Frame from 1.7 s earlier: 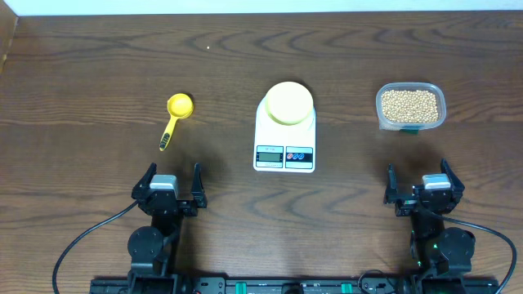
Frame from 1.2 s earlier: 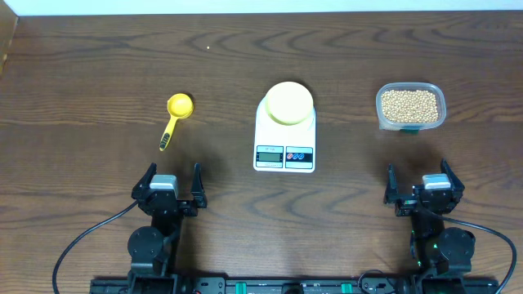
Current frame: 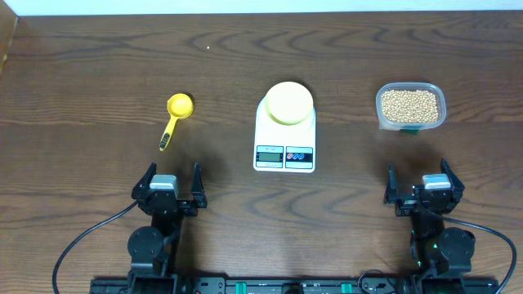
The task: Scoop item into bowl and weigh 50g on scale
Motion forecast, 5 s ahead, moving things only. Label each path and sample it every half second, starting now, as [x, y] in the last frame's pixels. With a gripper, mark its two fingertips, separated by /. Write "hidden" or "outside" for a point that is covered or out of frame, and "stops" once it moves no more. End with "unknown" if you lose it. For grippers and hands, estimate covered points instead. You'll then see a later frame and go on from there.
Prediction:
robot's left gripper: [157, 165]/[197, 167] [157, 165]/[197, 167] [157, 165]/[197, 167] [159, 166]/[198, 167] [159, 166]/[198, 168] [158, 166]/[198, 168] [156, 166]/[195, 167] [154, 124]/[196, 126] [163, 94]/[204, 97] [148, 89]/[184, 92] [155, 95]/[183, 100]

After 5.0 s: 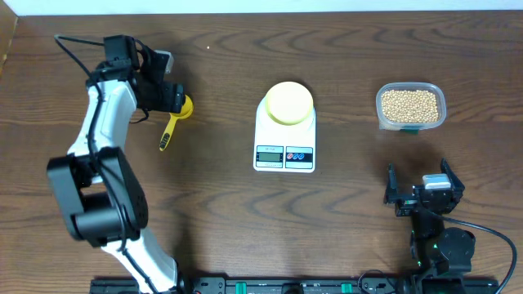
yellow measuring scoop: [176, 116] [176, 116] [175, 115] [175, 115] [173, 92] [174, 73] [203, 69] [211, 64] [211, 57] [207, 49] [224, 45]
robot's left gripper: [155, 95]/[183, 100] [160, 104]/[182, 108] [164, 104]/[180, 107] [171, 102]/[172, 102] [150, 61]/[152, 60] [161, 65]/[162, 64] [189, 64]/[190, 63] [201, 64]/[201, 63] [201, 60]/[202, 58] [192, 51]/[193, 49] [207, 45]/[208, 43]
robot's right gripper: [391, 165]/[439, 161] [391, 165]/[439, 161] [391, 165]/[439, 161] [391, 165]/[439, 161] [391, 165]/[439, 161] [391, 165]/[439, 161] [391, 165]/[439, 161] [394, 164]/[442, 161] [391, 160]/[441, 154] [374, 145]/[421, 124] [336, 97]/[363, 64]

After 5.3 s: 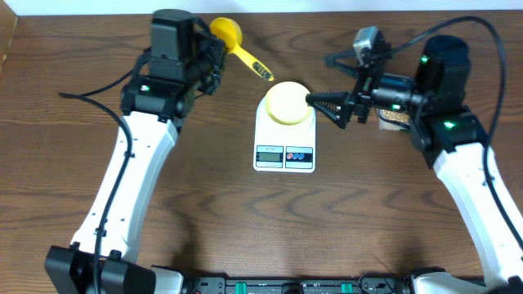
yellow measuring scoop: [237, 44] [257, 48] [273, 52] [274, 52] [273, 52] [274, 52] [274, 52] [312, 58] [358, 65] [367, 69] [371, 72]
robot's left gripper: [222, 47]/[223, 46] [239, 52]/[240, 50] [257, 57]/[258, 56] [261, 58]/[261, 57] [261, 58]/[261, 57] [261, 58]/[261, 57] [265, 68]/[268, 51] [267, 73]/[277, 55] [265, 91]/[294, 96] [292, 147]/[329, 170] [301, 157]/[332, 182]
robot's right gripper: [307, 98]/[324, 62] [300, 76]/[313, 64] [279, 64]/[289, 63] [285, 57]/[291, 57] [281, 58]/[286, 58] [275, 62]/[280, 61] [278, 61]/[278, 61] [315, 58]/[315, 58] [360, 67]/[360, 67] [372, 72]/[372, 72] [371, 76]/[371, 76]

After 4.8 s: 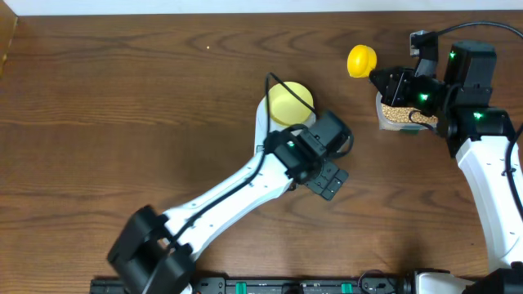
robot's left gripper: [302, 159]/[334, 183] [301, 151]/[329, 177] [298, 150]/[326, 176] [294, 154]/[322, 178] stops

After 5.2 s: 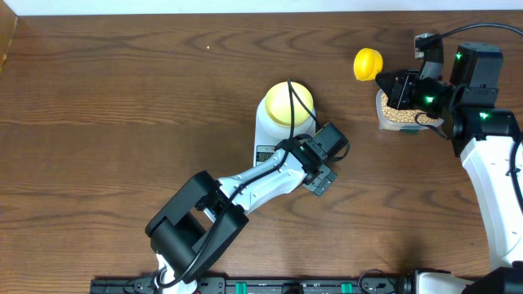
robot's left gripper: [294, 157]/[321, 181] [299, 140]/[331, 167] [229, 115]/[269, 133] [213, 117]/[255, 131] [218, 116]/[258, 135] [208, 127]/[243, 158] [195, 141]/[226, 171] [204, 145]/[231, 178] [205, 143]/[231, 174] [205, 141]/[231, 173] [205, 138]/[231, 170]

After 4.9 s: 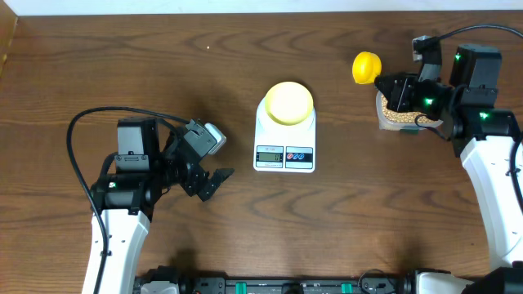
yellow measuring scoop: [376, 78] [376, 78] [376, 78] [376, 78] [376, 78] [376, 79] [376, 79] [377, 80] [378, 91] [382, 104] [383, 88]
robot's right gripper: [377, 80]/[377, 80] [377, 80]/[377, 80] [377, 81]/[377, 81] [377, 81]/[377, 81] [377, 82]/[377, 82] [376, 83]/[376, 83] [376, 82]/[376, 82] [377, 85]/[377, 85] [377, 92]/[377, 92] [381, 107]/[381, 107] [383, 84]/[383, 84]

